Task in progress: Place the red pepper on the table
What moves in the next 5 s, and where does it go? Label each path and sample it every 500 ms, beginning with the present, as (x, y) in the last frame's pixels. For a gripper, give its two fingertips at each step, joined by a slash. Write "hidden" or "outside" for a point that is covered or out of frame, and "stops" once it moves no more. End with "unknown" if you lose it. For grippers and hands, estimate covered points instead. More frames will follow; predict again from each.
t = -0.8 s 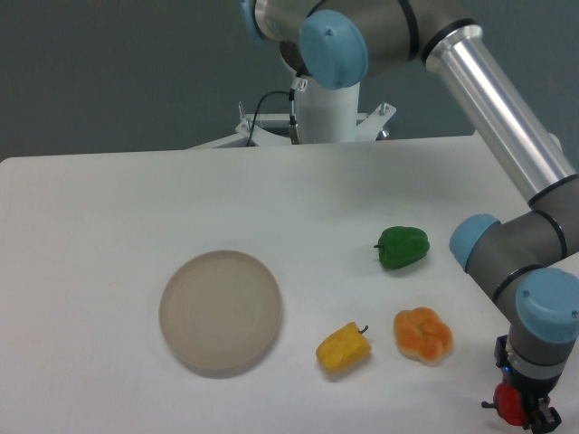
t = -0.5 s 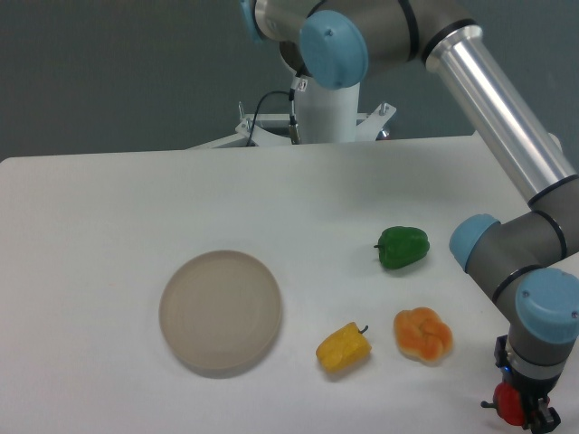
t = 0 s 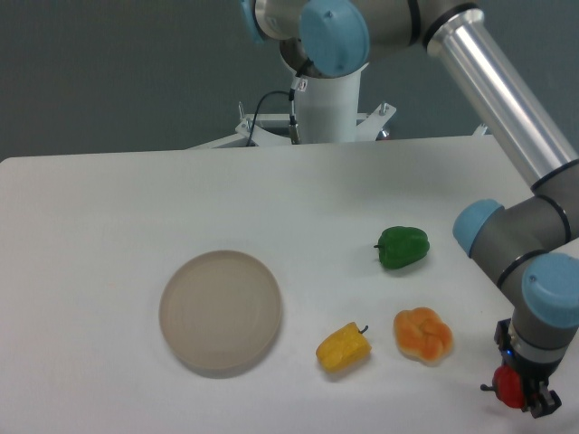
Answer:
red pepper: (512, 387) (512, 334) (499, 293) (490, 275) (490, 273) (489, 275) stops
gripper: (527, 403)/(511, 372) (526, 347)/(513, 318) (504, 304)/(494, 277) (497, 286)/(489, 259) (494, 288)/(485, 261) (495, 290)/(485, 264) (493, 291)/(482, 265) (492, 292)/(481, 266) (494, 295)/(481, 264) (504, 300)/(485, 257) (516, 295)/(496, 251)

